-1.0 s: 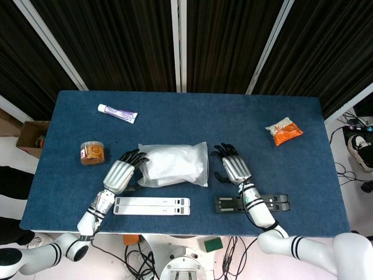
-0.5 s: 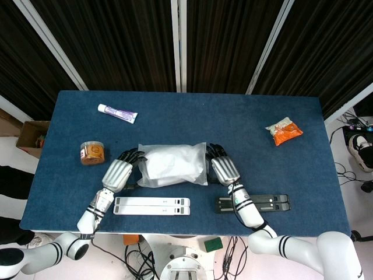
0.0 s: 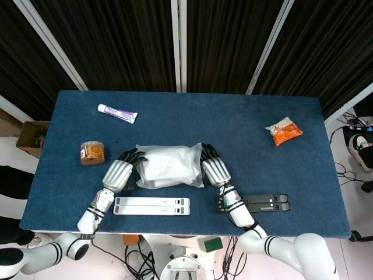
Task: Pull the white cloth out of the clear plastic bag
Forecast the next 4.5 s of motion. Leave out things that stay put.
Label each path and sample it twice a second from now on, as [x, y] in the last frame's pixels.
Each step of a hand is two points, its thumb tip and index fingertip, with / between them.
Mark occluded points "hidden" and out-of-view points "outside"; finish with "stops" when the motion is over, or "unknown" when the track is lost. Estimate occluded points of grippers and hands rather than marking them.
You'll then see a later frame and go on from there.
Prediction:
clear plastic bag: [170, 166] [170, 166] [184, 158] [187, 157] [187, 157] [185, 157] [180, 158] [167, 163] [164, 165] [164, 165]
white cloth: [169, 166] [169, 166] [184, 158] [186, 156] [186, 156] [186, 156] [189, 157] [222, 155] [252, 152] [259, 151]
left robot hand: [138, 186]/[148, 159] [136, 187]/[144, 161] [144, 190]/[148, 166] [156, 182]/[161, 164] [159, 177]/[165, 164] [158, 174]/[163, 169] [149, 174]/[153, 169] [134, 176]/[137, 171] [131, 186]/[136, 161] [90, 184]/[88, 154]
right robot hand: [200, 170]/[200, 155] [200, 166]/[200, 151] [214, 160]/[215, 147] [217, 159]/[218, 146] [217, 159]/[218, 145] [217, 159]/[218, 145] [218, 157]/[218, 143] [245, 149]/[246, 139] [273, 148]/[270, 139] [282, 158]/[280, 133]

